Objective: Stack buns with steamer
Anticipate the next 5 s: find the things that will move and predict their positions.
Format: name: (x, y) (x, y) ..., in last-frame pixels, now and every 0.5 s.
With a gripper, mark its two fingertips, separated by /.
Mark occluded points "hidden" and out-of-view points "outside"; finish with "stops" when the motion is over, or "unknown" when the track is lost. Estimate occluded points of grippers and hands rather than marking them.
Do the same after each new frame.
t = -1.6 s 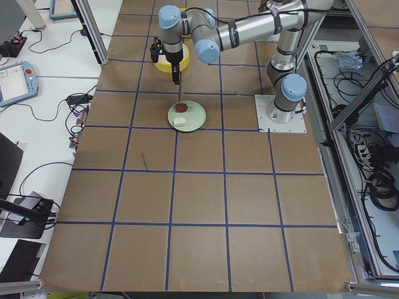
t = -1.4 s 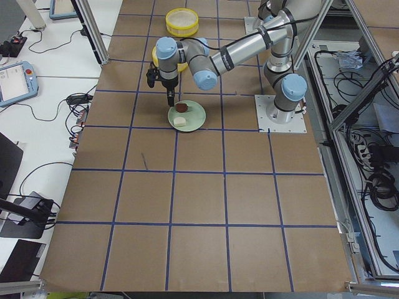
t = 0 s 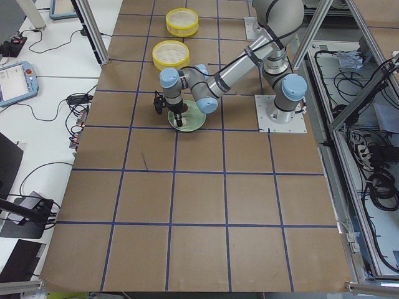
white bun: (180, 122) (177, 107) (172, 75) (172, 56) (175, 50) (173, 51) (170, 52) hidden hidden hidden hidden
left gripper: (180, 126)/(180, 119) (175, 109)/(176, 103) (170, 76)/(171, 72) (170, 58)/(171, 53) (175, 52)/(175, 47) (175, 50)/(175, 45) (174, 52)/(174, 47) (172, 68)/(173, 63) (171, 84)/(171, 79) (174, 101)/(175, 95) (177, 108)/(177, 101)

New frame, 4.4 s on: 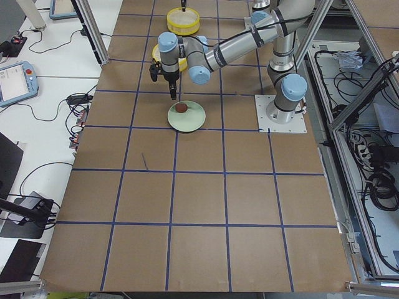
brown bun: (181, 108) (181, 108) (181, 108) (181, 107) (180, 103) (178, 93) (177, 84) (176, 79) stops
yellow steamer basket: (183, 21) (181, 19) (178, 17) (177, 25) (175, 33) (172, 39) (170, 44) (169, 48) stops
left gripper: (173, 100)/(174, 94) (176, 107)/(177, 100) (179, 114)/(180, 106) (178, 112)/(179, 105) (177, 105)/(178, 99) (176, 96)/(176, 90) (174, 86)/(175, 81) (173, 81)/(174, 76) stops
right gripper: (183, 11)/(183, 8) (182, 8)/(182, 5) (180, 6)/(180, 2) (180, 13)/(180, 10) (179, 21)/(179, 18) (177, 27)/(177, 24) (174, 32)/(174, 29) (173, 36)/(173, 33) stops

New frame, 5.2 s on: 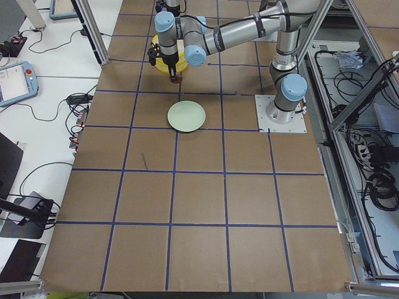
brown bun: (176, 79) (174, 69) (172, 58) (173, 42) (174, 40) (174, 38) (174, 40) (173, 45) stops
left gripper: (173, 81)/(174, 76) (172, 70)/(173, 65) (171, 59)/(171, 55) (173, 44)/(174, 39) (174, 41)/(174, 37) (174, 39)/(175, 35) (174, 38)/(174, 33) (172, 38)/(172, 33) (176, 41)/(176, 36) (184, 47)/(184, 42) (189, 50)/(189, 45)

